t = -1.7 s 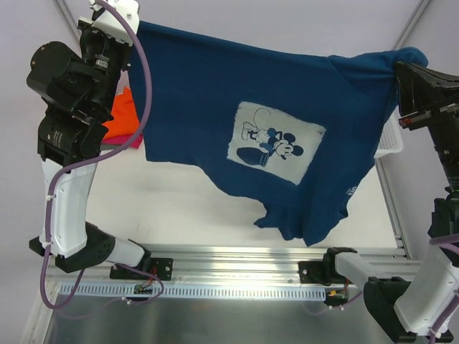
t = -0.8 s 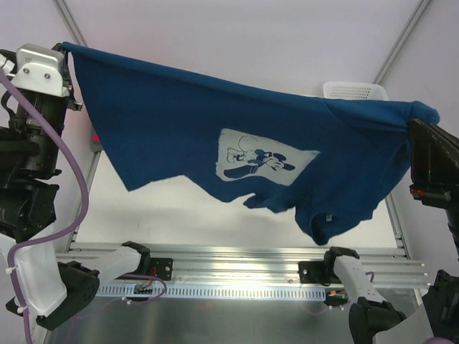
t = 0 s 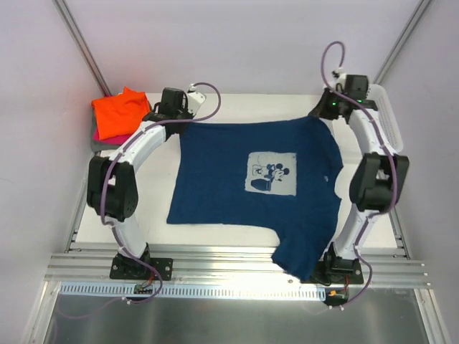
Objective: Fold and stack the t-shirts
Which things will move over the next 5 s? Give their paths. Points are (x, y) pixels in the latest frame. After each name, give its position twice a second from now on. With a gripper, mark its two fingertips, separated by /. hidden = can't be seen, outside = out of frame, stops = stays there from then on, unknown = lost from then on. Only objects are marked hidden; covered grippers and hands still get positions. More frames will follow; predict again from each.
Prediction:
blue Mickey Mouse t-shirt: (262, 183) (256, 176) (251, 171) stops
robot's left gripper: (180, 123)/(180, 124) (164, 104)/(183, 115) (183, 114)/(205, 126) (198, 152)/(218, 159) (207, 150)/(226, 154) (208, 153)/(228, 156) (214, 163)/(233, 164) (213, 172)/(233, 171) (213, 169)/(233, 169) (213, 163)/(233, 164) (212, 164)/(233, 165)
robot's right gripper: (311, 113)/(311, 113) (280, 114)/(291, 113) (274, 116)/(294, 116) (253, 145)/(271, 150) (264, 99)/(283, 102) (263, 115)/(280, 120) (260, 116)/(274, 125) (280, 104)/(297, 112) (277, 108)/(292, 116) (271, 112)/(280, 117) (284, 110)/(293, 114)

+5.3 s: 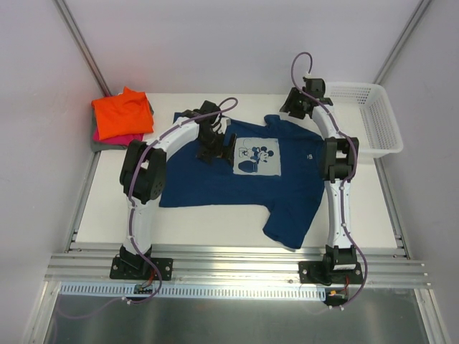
robot's right gripper: (281, 111)/(289, 114) (271, 118)/(276, 120) (274, 121)/(274, 121) (287, 114)/(287, 114) (295, 103)/(299, 104) (293, 104)/(299, 106) (292, 116)/(292, 116) (296, 111)/(304, 114) (285, 114)/(291, 116) (279, 118)/(279, 118) (296, 100)/(301, 101)

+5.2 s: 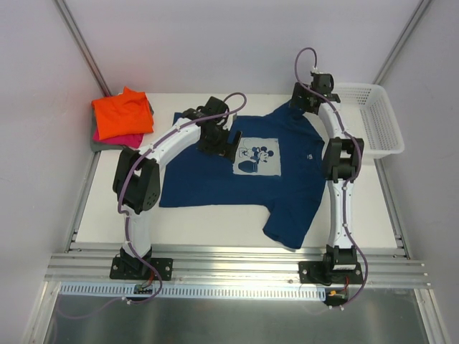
blue Mickey Mouse t-shirt: (251, 168) (251, 172) (250, 176) (249, 180) (247, 186) (246, 185) (241, 179) (237, 175) stops
robot's left gripper: (212, 155)/(234, 161) (207, 145)/(228, 148) (198, 155)/(218, 153) (196, 175)/(215, 169) (186, 163)/(206, 157) (186, 157)/(206, 153) (181, 145)/(201, 139) (179, 140)/(199, 135) (178, 139)/(198, 135) (179, 139)/(198, 134) (176, 136)/(196, 131)
robot's right gripper: (290, 106)/(308, 110) (271, 110)/(290, 115) (265, 146)/(283, 153) (257, 161)/(276, 168) (257, 162)/(276, 169) (267, 148)/(285, 155) (267, 136)/(286, 142) (271, 126)/(290, 130) (271, 129)/(290, 133) (273, 119)/(292, 122) (289, 107)/(308, 111)

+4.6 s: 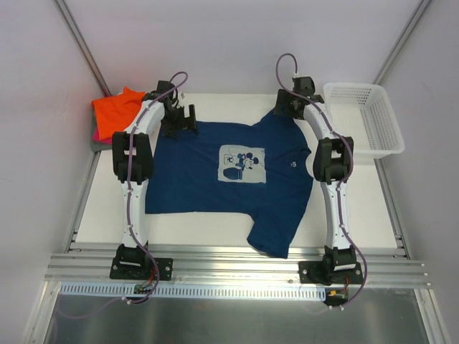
robot's left gripper: (178, 138)/(198, 133) (175, 133)/(196, 129) (175, 136)/(195, 132) (172, 135)/(193, 135) (166, 124)/(189, 125) (156, 120)/(179, 122) (154, 126)/(178, 128) (152, 121)/(173, 121) (161, 126)/(179, 126) (160, 123)/(175, 122) (169, 123)/(172, 122)
robot's right gripper: (277, 114)/(296, 117) (284, 110)/(303, 114) (267, 117)/(284, 123) (272, 111)/(289, 118) (289, 104)/(307, 110) (286, 110)/(303, 116) (282, 110)/(297, 116) (273, 111)/(286, 116) (278, 111)/(292, 116) (280, 113)/(290, 116) (281, 115)/(286, 116)

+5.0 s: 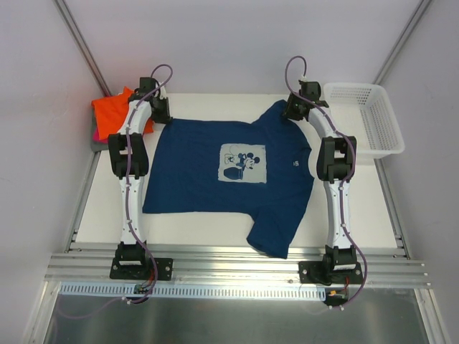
blue Mickey Mouse t-shirt: (237, 172) (237, 172) (237, 172) (237, 170) (237, 175) (237, 183) (237, 186) stops
robot's left gripper: (169, 123)/(172, 122) (170, 123)/(171, 122) (169, 122)/(170, 122) (167, 111)/(168, 111) (165, 126)/(165, 126) (162, 133)/(163, 133) (163, 146)/(164, 146) (162, 150)/(162, 150) (159, 153)/(160, 153) (157, 156)/(157, 156) (143, 156)/(166, 150)
robot's right gripper: (282, 115)/(286, 116) (283, 116)/(283, 116) (291, 109)/(291, 109) (293, 110)/(293, 110) (295, 121)/(295, 121) (292, 142)/(292, 142) (290, 150)/(290, 150) (289, 160)/(289, 160) (292, 165)/(293, 165) (295, 169)/(295, 169) (288, 156)/(307, 161)

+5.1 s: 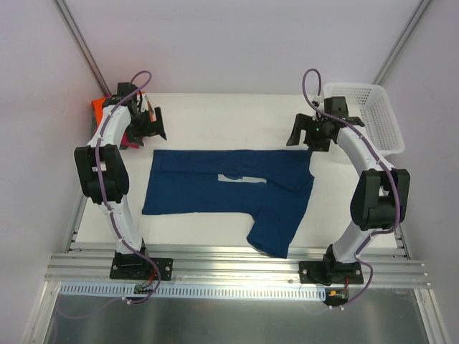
robot's left gripper: (143, 144)/(166, 138) (169, 146)/(189, 142) (167, 150)/(188, 146) (168, 150)/(189, 147) (170, 162)/(190, 158) (171, 155)/(191, 152) (170, 160)/(190, 156) (162, 174)/(184, 169) (160, 168)/(182, 164) (163, 163)/(184, 158) (160, 178)/(182, 174)
robot's right gripper: (287, 145)/(307, 149) (269, 149)/(288, 152) (267, 149)/(286, 152) (263, 154)/(281, 158) (261, 152)/(280, 157) (261, 152)/(280, 157) stops

